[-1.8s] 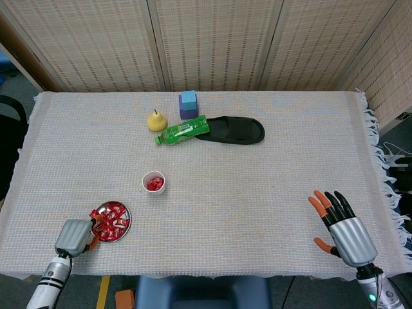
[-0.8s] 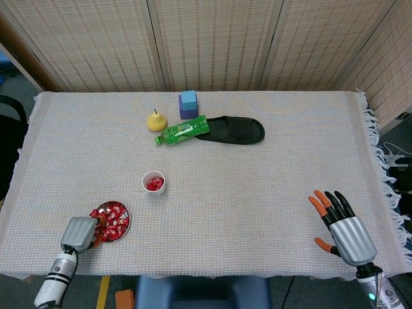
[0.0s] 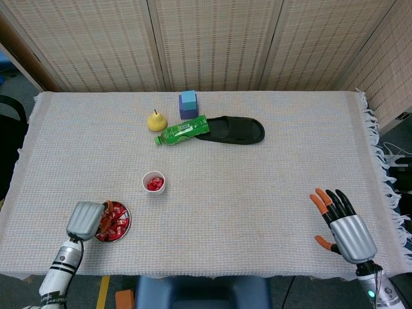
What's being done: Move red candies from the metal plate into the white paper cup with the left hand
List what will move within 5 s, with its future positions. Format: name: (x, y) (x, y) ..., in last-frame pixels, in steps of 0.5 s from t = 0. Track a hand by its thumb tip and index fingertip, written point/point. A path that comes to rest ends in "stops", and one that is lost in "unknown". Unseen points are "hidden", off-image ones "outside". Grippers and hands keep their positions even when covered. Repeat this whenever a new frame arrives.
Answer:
red wrapped candy: (107, 213) (137, 190) (154, 180) (157, 179) stops
left robot hand: (109, 218)/(111, 209) (137, 194)/(140, 186) (152, 184)/(155, 175) (153, 188)/(161, 170) (127, 216)/(135, 195) (110, 220)/(115, 201) (110, 221)/(116, 205) (111, 222)/(115, 208) (112, 222)/(115, 209) (112, 221)/(115, 210) (113, 218)/(116, 208)
right robot hand: (315, 237)/(310, 195) (318, 232)/(315, 189) (322, 228)/(320, 185) (321, 228)/(319, 186) (317, 233)/(312, 191) stops

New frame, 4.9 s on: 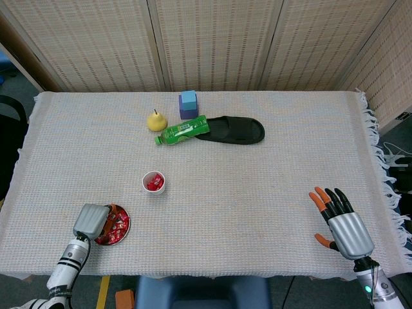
red wrapped candy: (114, 215) (117, 205) (146, 185) (151, 176) stops
red wrapped candy: hidden hidden hidden hidden hidden hidden (108, 215) (108, 216) (107, 217) (107, 217) (116, 203)
left robot hand: (112, 220)/(115, 211) (117, 211)/(118, 200) (146, 189)/(149, 180) (149, 182)/(153, 171) (154, 187)/(161, 173) (118, 216)/(124, 199) (105, 223)/(110, 206) (104, 222)/(108, 209) (105, 222)/(109, 210) (106, 222)/(109, 211) (114, 208)/(117, 197)
right robot hand: (315, 235)/(310, 193) (316, 234)/(311, 192) (318, 231)/(313, 189) (321, 229)/(317, 187) (319, 230)/(316, 188) (316, 235)/(311, 193) (315, 238)/(310, 196) (315, 237)/(310, 195) stops

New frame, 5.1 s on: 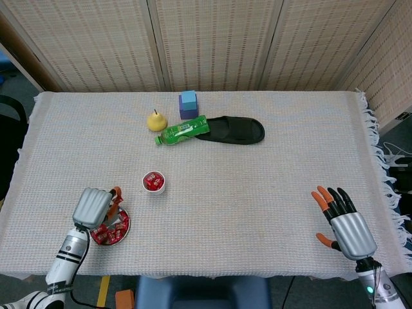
red wrapped candy: (118, 200) (151, 183) (158, 179) stops
left robot hand: (116, 204)/(119, 194) (149, 189)/(153, 178) (155, 188)/(161, 177) (153, 192)/(162, 175) (142, 207)/(152, 186) (117, 229)/(125, 208) (116, 241)/(123, 221) (118, 242)/(126, 224) (115, 240)/(121, 223) (113, 239)/(118, 224) (112, 239)/(116, 226)
right robot hand: (317, 234)/(312, 192) (321, 230)/(317, 188) (322, 230)/(319, 187) (322, 230)/(319, 187) (320, 233)/(315, 191) (316, 237)/(311, 195) stops

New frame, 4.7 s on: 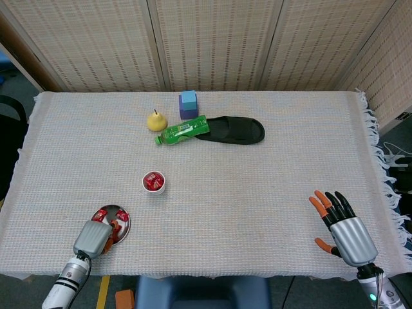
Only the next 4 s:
red wrapped candy: (116, 227) (115, 229) (115, 229) (115, 228) (127, 203) (145, 182) (157, 179) stops
left robot hand: (112, 239)/(117, 225) (113, 239)/(116, 227) (113, 237)/(116, 226) (112, 232)/(116, 220) (125, 206)/(129, 195) (144, 187)/(147, 176) (153, 185)/(157, 174) (154, 187)/(163, 170) (136, 201)/(145, 180)
right robot hand: (315, 239)/(310, 198) (315, 239)/(310, 198) (316, 239)/(310, 198) (316, 239)/(310, 197) (317, 236)/(311, 194) (319, 232)/(315, 190) (320, 231)/(317, 188) (320, 231)/(316, 189) (319, 234)/(315, 192)

